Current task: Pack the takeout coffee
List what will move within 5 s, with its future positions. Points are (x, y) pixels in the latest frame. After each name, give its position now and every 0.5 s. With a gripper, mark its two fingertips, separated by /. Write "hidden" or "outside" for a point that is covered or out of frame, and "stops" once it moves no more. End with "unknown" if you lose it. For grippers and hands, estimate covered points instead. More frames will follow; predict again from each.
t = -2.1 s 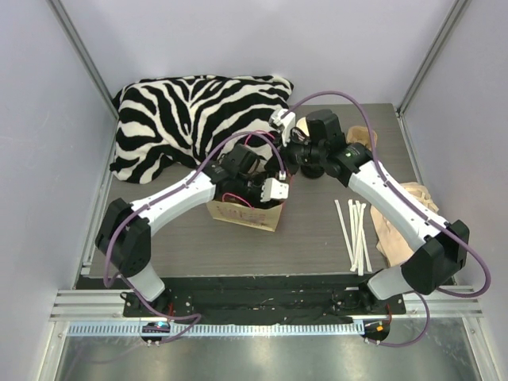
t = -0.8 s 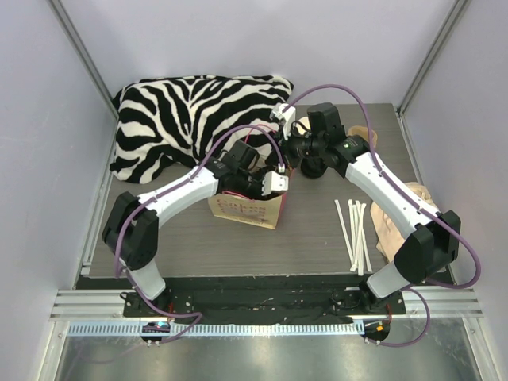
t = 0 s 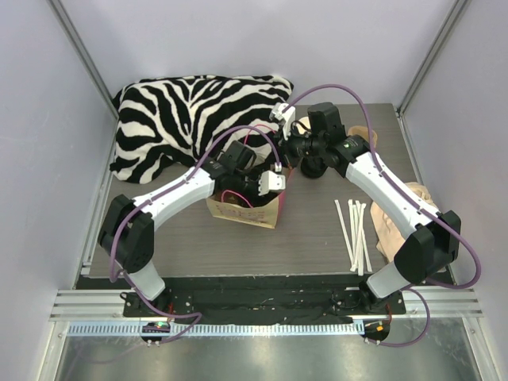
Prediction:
paper bag with pink handles: (248, 195) (247, 197) (247, 199) (247, 200) (247, 199) (246, 199) (242, 204) stops
coffee cup with black lid: (265, 198) (265, 199) (265, 200) (266, 200) (266, 199) (266, 200) hidden hidden hidden (264, 217) (264, 217)
robot's left gripper: (261, 188)/(261, 213) (259, 189)/(259, 215) (257, 184)/(258, 211) (259, 179)/(260, 207) (259, 168)/(259, 198) (247, 139)/(253, 171) (221, 138)/(238, 164) (230, 148)/(247, 175) (221, 139)/(246, 159) (201, 135)/(229, 143) (196, 147)/(223, 151)
robot's right gripper: (266, 160)/(266, 160) (266, 160)/(266, 160) (267, 162)/(267, 161) (266, 164)/(267, 164) (266, 166)/(266, 166) (267, 168)/(267, 168) (265, 167)/(265, 167) (264, 169)/(264, 169) (262, 172)/(262, 172) (262, 174)/(262, 174) (258, 177)/(258, 164)

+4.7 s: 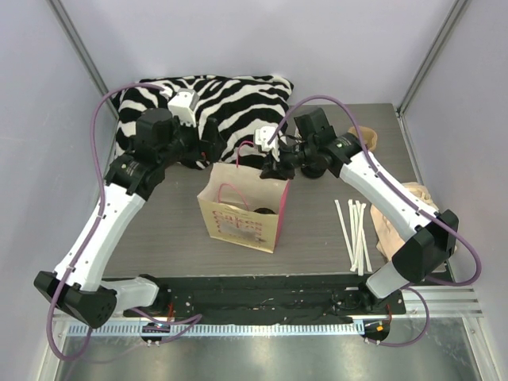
white wrapped straw: (344, 233) (344, 233) (344, 233) (344, 233) (344, 233) (344, 228) (333, 169) (322, 109) (277, 95) (248, 99) (253, 85)
robot's left gripper: (198, 138)/(226, 143) (195, 149)/(222, 153) (192, 144)/(219, 146) (183, 142)/(210, 141) (176, 148)/(203, 146) (174, 152)/(201, 150) (176, 153)/(203, 150) (178, 146)/(205, 144) (179, 141)/(206, 139) (176, 140)/(202, 138) (175, 142)/(201, 140)
robot's right gripper: (260, 176)/(260, 172) (256, 174)/(258, 155) (280, 151)/(296, 132) (327, 204)/(340, 198) (336, 212)/(344, 210) (334, 211)/(338, 210) (327, 187)/(327, 187) (327, 97)/(327, 97) (285, 56)/(285, 56) (240, 79)/(240, 79) (260, 55)/(260, 55)

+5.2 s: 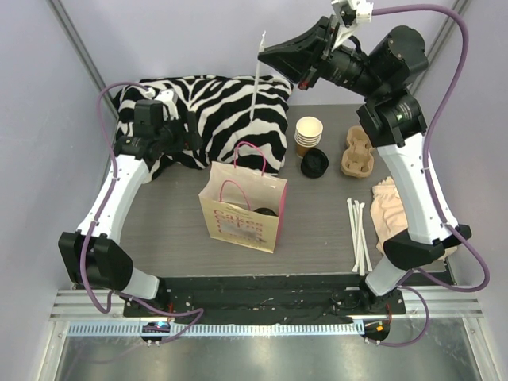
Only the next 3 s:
paper bag with pink handles: (243, 206) (243, 206) (243, 206) (243, 206) (245, 202) (260, 183) (260, 178)
white wrapped straw: (257, 75) (237, 147) (247, 188) (248, 194) (239, 198) hidden hidden
robot's left gripper: (175, 142)/(201, 140) (167, 147)/(195, 145) (166, 153)/(193, 151) (164, 158)/(191, 156) (165, 160)/(192, 158) (166, 152)/(193, 151) (169, 134)/(195, 134)
robot's right gripper: (259, 53)/(259, 53) (226, 126)/(226, 126) (233, 173)/(233, 173) (234, 181)/(234, 181) (234, 193)/(235, 184) (229, 168)/(232, 155) (258, 116)/(269, 101)

